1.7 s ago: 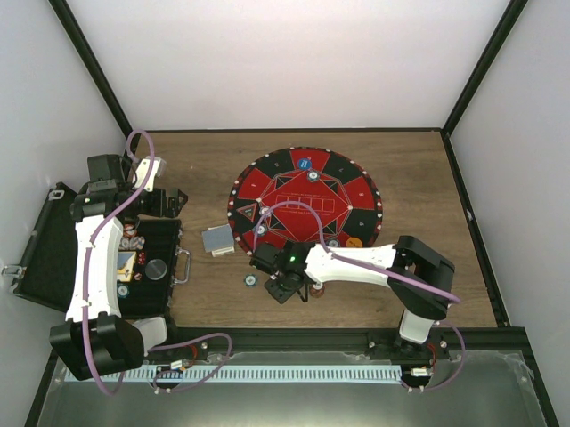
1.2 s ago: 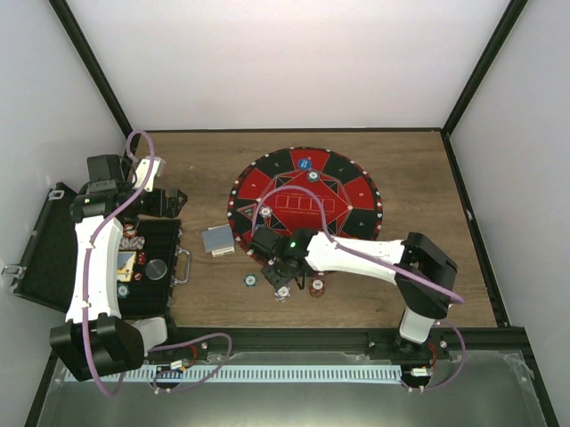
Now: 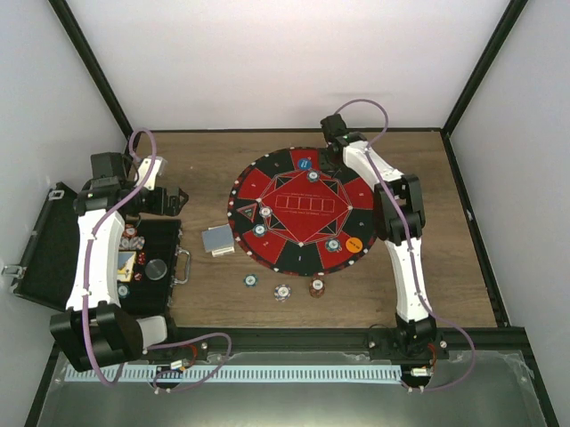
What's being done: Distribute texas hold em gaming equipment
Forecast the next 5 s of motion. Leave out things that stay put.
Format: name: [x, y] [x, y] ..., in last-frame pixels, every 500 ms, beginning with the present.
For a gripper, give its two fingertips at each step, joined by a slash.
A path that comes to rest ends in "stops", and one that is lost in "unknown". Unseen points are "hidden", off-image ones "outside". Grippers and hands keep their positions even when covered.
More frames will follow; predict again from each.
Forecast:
right gripper: [322, 170]/[338, 168] [321, 172]/[339, 170] [309, 193]/[327, 194] [281, 242]/[296, 253] [273, 284]/[289, 298] [273, 287]/[289, 300] [275, 287]/[289, 298] [276, 287]/[289, 298] [275, 286]/[288, 296] [302, 255]/[311, 267] [334, 221]/[337, 235]

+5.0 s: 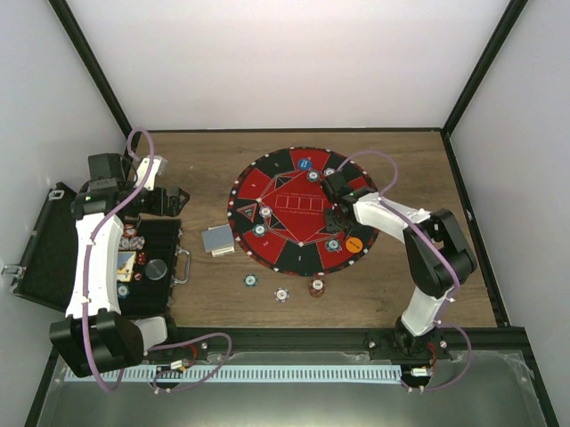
right gripper: [336, 219]/[339, 233] [339, 220]/[342, 235] [332, 222]/[338, 241] [305, 240]/[313, 259] [302, 268]/[313, 285] [307, 278]/[319, 294] [309, 280]/[321, 293] [310, 280]/[321, 293] [310, 281]/[321, 293] [311, 280]/[321, 293] [289, 262]/[300, 275]

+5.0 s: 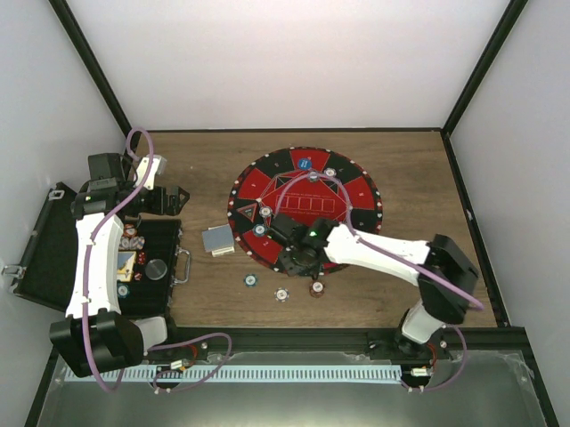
right gripper: [288, 261]/[298, 273] [256, 226]/[267, 237] [262, 203]/[271, 215] [264, 191]/[273, 205] [262, 190]/[273, 205] [269, 194]/[279, 211] [290, 248]/[300, 266] [305, 276]/[315, 294] [308, 279]/[318, 295] stops

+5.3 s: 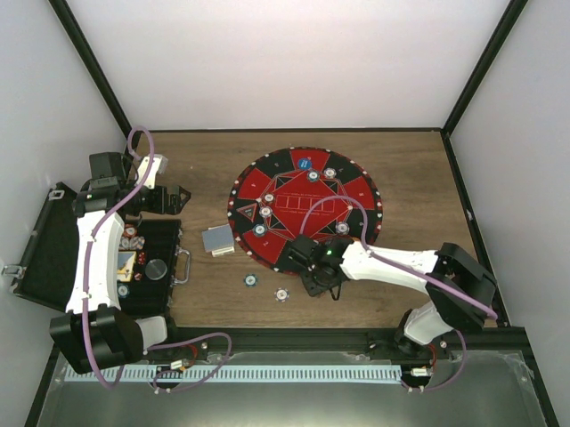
right gripper: [311, 279]/[319, 293] [297, 233]/[304, 247] [290, 178]/[295, 191] [290, 174]/[294, 187] [292, 171]/[296, 184] [292, 169]/[297, 184] [290, 166]/[296, 183] [290, 174]/[296, 192] [297, 257]/[305, 276] [306, 280]/[315, 298] [311, 282]/[318, 297]

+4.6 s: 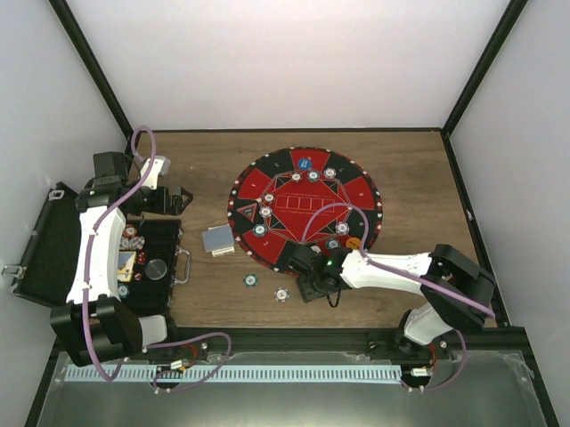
left gripper: [193, 196]/[191, 199] [193, 196]/[191, 199] [193, 196]/[191, 199] [193, 196]/[191, 199] [193, 196]/[191, 199] [193, 197]/[191, 201] [194, 201]/[191, 206] [201, 218]/[198, 224] [210, 238]/[207, 246] [215, 244]/[212, 254] [215, 240]/[212, 256]
right gripper: [308, 280]/[317, 299] [312, 282]/[318, 296] [311, 270]/[316, 284] [317, 238]/[321, 253] [320, 229]/[325, 243] [344, 213]/[347, 227] [355, 215]/[357, 230] [352, 207]/[352, 224] [344, 194]/[343, 213] [318, 200]/[318, 219] [312, 204]/[311, 223]

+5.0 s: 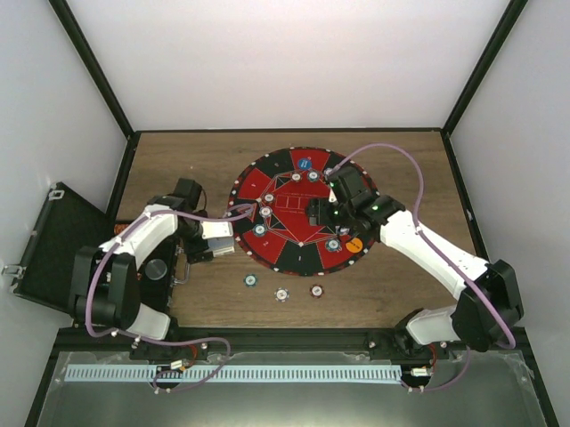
left gripper: [215, 239]/[212, 256] [216, 238]/[213, 255] [214, 237]/[211, 255] [212, 237]/[209, 254] [214, 237]/[211, 256] [215, 237]/[213, 255] [216, 237]/[213, 254] [216, 237]/[214, 251] [216, 238]/[214, 248] stops

